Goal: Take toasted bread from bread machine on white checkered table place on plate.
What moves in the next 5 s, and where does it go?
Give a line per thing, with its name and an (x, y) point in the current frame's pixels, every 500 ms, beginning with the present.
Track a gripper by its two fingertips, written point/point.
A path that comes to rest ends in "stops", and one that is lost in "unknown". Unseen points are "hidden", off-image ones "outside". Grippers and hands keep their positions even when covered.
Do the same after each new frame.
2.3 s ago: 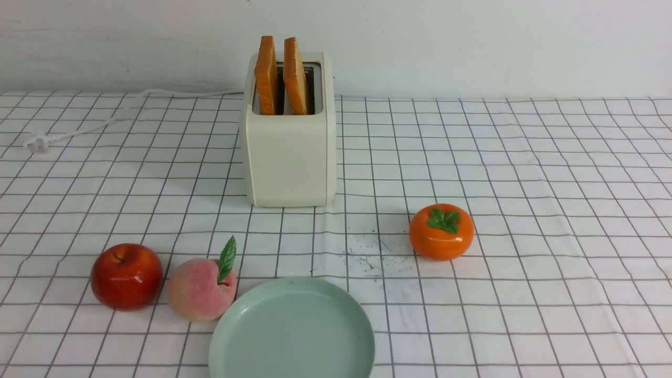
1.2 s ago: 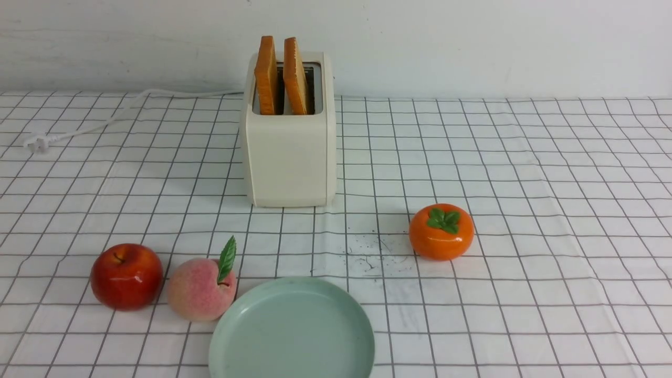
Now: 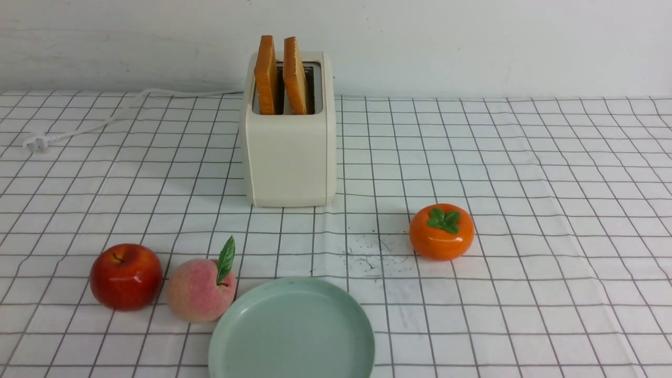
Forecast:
robot's left gripper: outside (19, 227)/(19, 227) (159, 164)/(159, 164) (171, 151)/(171, 151) (203, 109)/(220, 108) (235, 93)/(266, 87) (262, 75)/(290, 72) (262, 68)/(278, 68) (260, 67)/(278, 66) (252, 38)/(270, 37) (252, 62)/(280, 61)

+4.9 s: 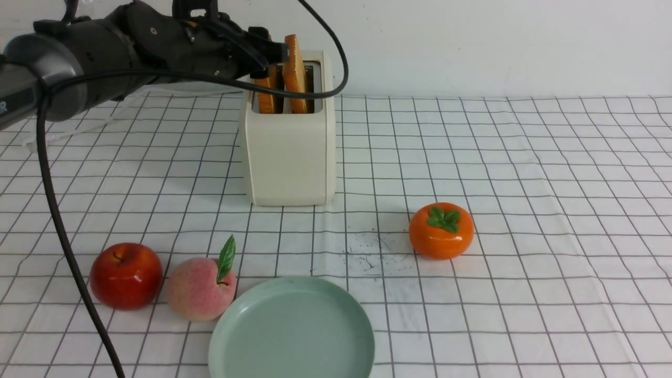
toasted bread slice: (267, 80) (267, 80) (270, 79) (272, 72) (275, 39) (281, 115) (288, 218) (299, 242) (292, 292) (294, 318) (295, 330)
robot's left gripper: (251, 55)/(280, 54) (259, 74)/(280, 73) (272, 70)/(280, 70) (273, 65)/(282, 65) (267, 15)/(276, 15) outside (281, 232)/(289, 242) (318, 237)/(326, 246) (300, 276)/(309, 286) (299, 304)/(314, 323) (266, 305)/(322, 351)

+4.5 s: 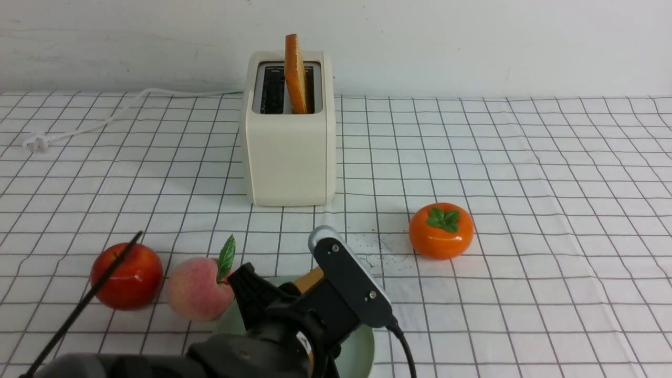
toasted bread slice: (294, 319) (295, 331) (297, 342) stops
toasted bread slice: (296, 80) (296, 80) (296, 80) (296, 80) (296, 80) (296, 79) (297, 78) (298, 77) (290, 29) (320, 114) (319, 279)
robot's left gripper: (298, 304)/(315, 326) (266, 305)/(321, 351) (212, 257)/(220, 259) (49, 178)/(49, 178) (97, 298)/(97, 298) (100, 245)/(100, 245) (95, 214)/(95, 214) (84, 197)/(84, 197) (75, 199)/(75, 199) (57, 230)/(58, 230) (37, 356)/(38, 357)
robot's right gripper: outside outside outside (419, 180)/(422, 178) (273, 79)/(304, 72) (272, 59)/(307, 53) (288, 81)/(311, 77) (293, 73)/(303, 71) outside (327, 23)/(341, 16) (307, 293)/(318, 288)

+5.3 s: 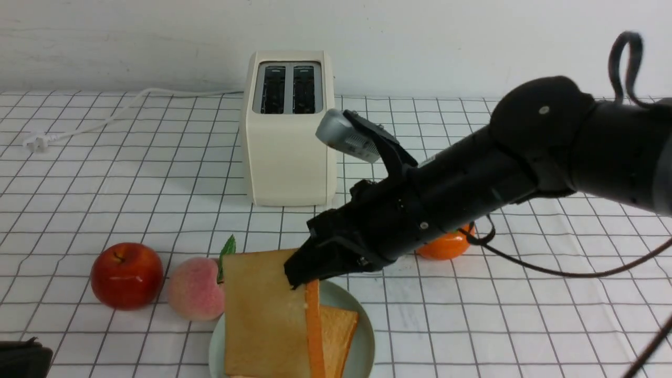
toasted bread slice: (273, 318) (267, 336) (271, 337) stops
robot's left gripper: (38, 360)/(38, 360) (37, 364)/(38, 364) (31, 332)/(32, 332) (185, 362)/(186, 363) outside outside outside outside outside outside (121, 375)/(121, 375)
robot's right gripper: (288, 273)/(297, 273) (294, 291)/(306, 292) (400, 268)/(428, 261) (646, 340)/(654, 336) outside outside outside outside stops

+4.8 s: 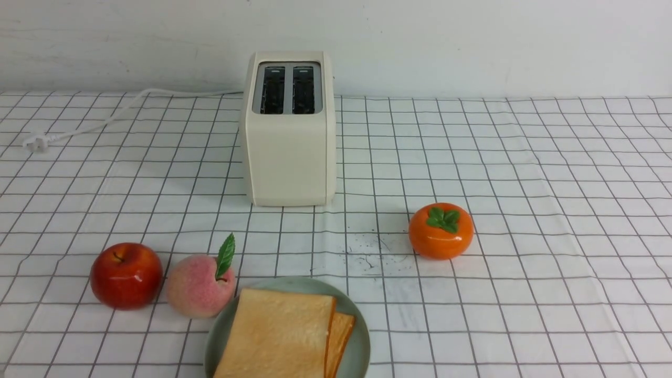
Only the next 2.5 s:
robot's left gripper: outside (26, 362)/(26, 362) outside stops

